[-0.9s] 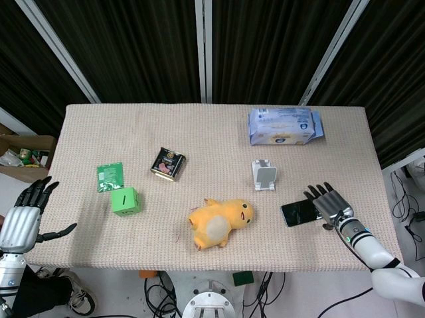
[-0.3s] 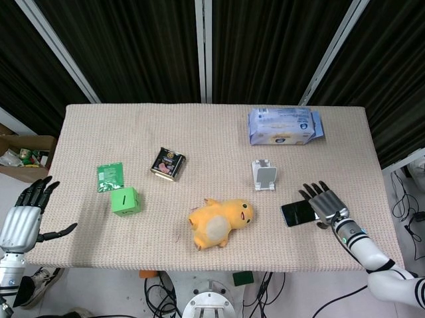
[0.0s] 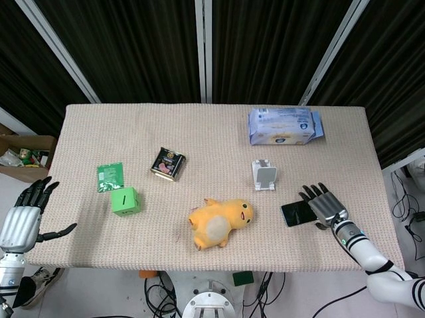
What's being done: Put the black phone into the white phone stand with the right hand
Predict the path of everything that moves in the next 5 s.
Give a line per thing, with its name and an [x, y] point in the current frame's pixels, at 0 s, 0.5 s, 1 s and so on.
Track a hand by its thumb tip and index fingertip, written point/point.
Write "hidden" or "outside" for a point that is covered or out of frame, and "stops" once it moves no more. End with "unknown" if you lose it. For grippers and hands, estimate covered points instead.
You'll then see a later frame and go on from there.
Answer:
black phone: [303, 211] [303, 211] [303, 211] [303, 209] [312, 187] [303, 164] [289, 164] [278, 166] [274, 166] [271, 169] [269, 171]
left robot hand: [77, 224]/[59, 182] [77, 224]/[59, 182] [76, 224]/[58, 182] [75, 224]/[58, 182] [76, 224]/[58, 182] [75, 223]/[57, 182] [74, 222]/[55, 181] [72, 221]/[53, 181] [70, 221]/[50, 181] [67, 221]/[47, 182] [65, 221]/[45, 182]
right robot hand: [316, 224]/[299, 193] [315, 221]/[302, 196] [314, 220]/[302, 196] [315, 218]/[303, 194] [328, 195]/[313, 170] [313, 163]/[293, 143] [296, 159]/[269, 148] [285, 160]/[255, 153] [282, 161]/[250, 154] [279, 163]/[247, 157] [277, 165]/[245, 158]

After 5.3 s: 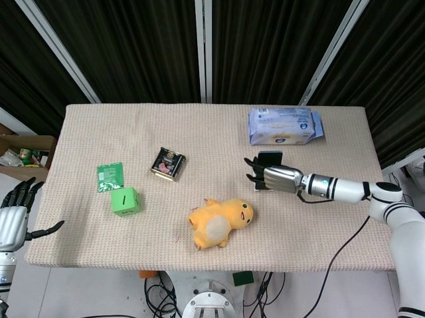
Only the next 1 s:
right robot hand: [276, 166]/[244, 158] [276, 166]/[248, 158] [273, 175]/[255, 174]

